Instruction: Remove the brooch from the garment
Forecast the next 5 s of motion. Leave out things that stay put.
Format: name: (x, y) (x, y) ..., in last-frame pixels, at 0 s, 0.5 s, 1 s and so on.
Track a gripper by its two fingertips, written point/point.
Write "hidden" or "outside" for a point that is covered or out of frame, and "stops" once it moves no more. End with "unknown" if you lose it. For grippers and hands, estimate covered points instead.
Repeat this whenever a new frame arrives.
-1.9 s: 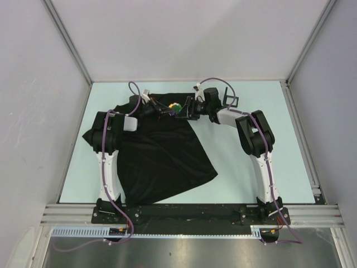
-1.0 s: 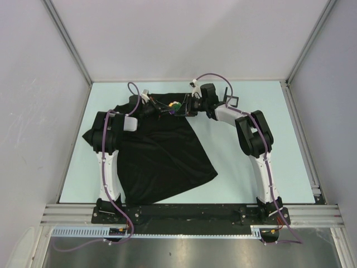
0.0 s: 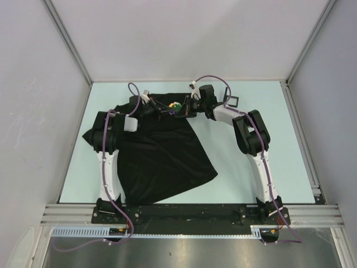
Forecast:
robot's right gripper: (176, 116)/(176, 116) (174, 114)/(177, 116) (180, 116)/(186, 119) (180, 111)/(184, 114) (177, 104)/(182, 106) (178, 110)/(182, 113) (178, 109)/(180, 111) stops

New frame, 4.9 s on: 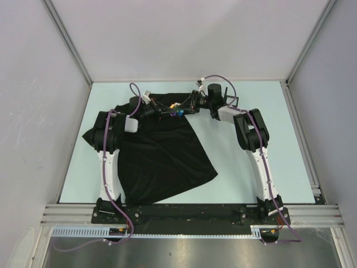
rainbow flower brooch: (177, 109) (183, 106) (185, 103) (185, 102) (184, 103) (184, 104) (185, 104) (185, 104) (183, 106) (180, 110) (179, 111)
robot's left gripper: (175, 111)/(175, 111) (175, 113)/(177, 108) (187, 114)/(189, 107) (189, 112)/(190, 107) (189, 111)/(190, 105) (182, 110)/(186, 104) (184, 113)/(189, 107) (188, 112)/(191, 106) (188, 111)/(190, 105) (182, 110)/(184, 104) (173, 106)/(173, 101)
robot's right gripper: (178, 109)/(178, 109) (184, 107)/(185, 107) (188, 101)/(189, 101) (187, 101)/(187, 102) (186, 102)/(186, 103) (186, 103)/(187, 104) (186, 103)/(187, 104) (186, 103)/(187, 104) (184, 104)/(184, 105) (182, 109)/(182, 109) (181, 110)/(182, 110)

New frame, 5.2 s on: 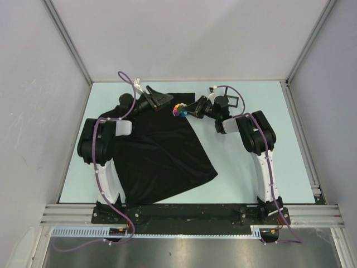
rainbow flower brooch: (180, 110) (186, 105) (186, 104) (185, 104) (184, 105) (182, 108) stops
robot's left gripper: (170, 101)/(173, 97) (180, 109)/(183, 104) (183, 108)/(184, 105) (183, 107)/(184, 105) (182, 108)/(183, 106) (183, 109)/(185, 106) (183, 106)/(183, 104) (182, 107)/(183, 103) (182, 107)/(182, 104) stops

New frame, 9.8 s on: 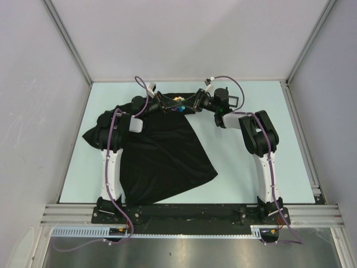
rainbow flower brooch: (178, 104) (180, 108) (195, 103) hidden (235, 100) (224, 102) hidden hidden hidden hidden hidden
robot's left gripper: (181, 105)/(181, 103) (180, 110)/(180, 104) (174, 108)/(174, 102) (182, 109)/(186, 105) (189, 108)/(195, 106) (189, 104)/(195, 104) (186, 104)/(193, 104) (182, 99)/(189, 99) (178, 99)/(184, 98) stops
robot's right gripper: (180, 104)/(181, 104) (181, 109)/(182, 109) (194, 101)/(195, 101) (236, 93)/(237, 94) (248, 98)/(249, 99) (218, 102)/(219, 102) (227, 104)/(228, 103) (238, 102)/(239, 101) (240, 99)/(240, 98) (239, 98)/(239, 97) (236, 99)/(236, 97)

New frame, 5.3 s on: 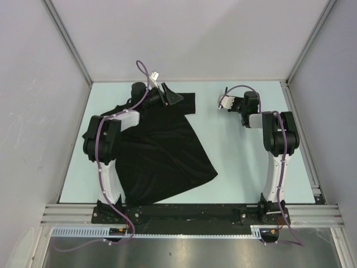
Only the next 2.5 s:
robot's left gripper: (176, 98)/(182, 97) (176, 97)/(181, 96) (175, 97)/(181, 96) (175, 97)/(180, 95) (175, 97)/(180, 95) (178, 108)/(185, 107)
robot's right gripper: (235, 99)/(235, 98) (233, 99)/(233, 98) (232, 104)/(235, 95) (231, 106)/(236, 92) (231, 103)/(240, 88) (213, 113)/(231, 103)

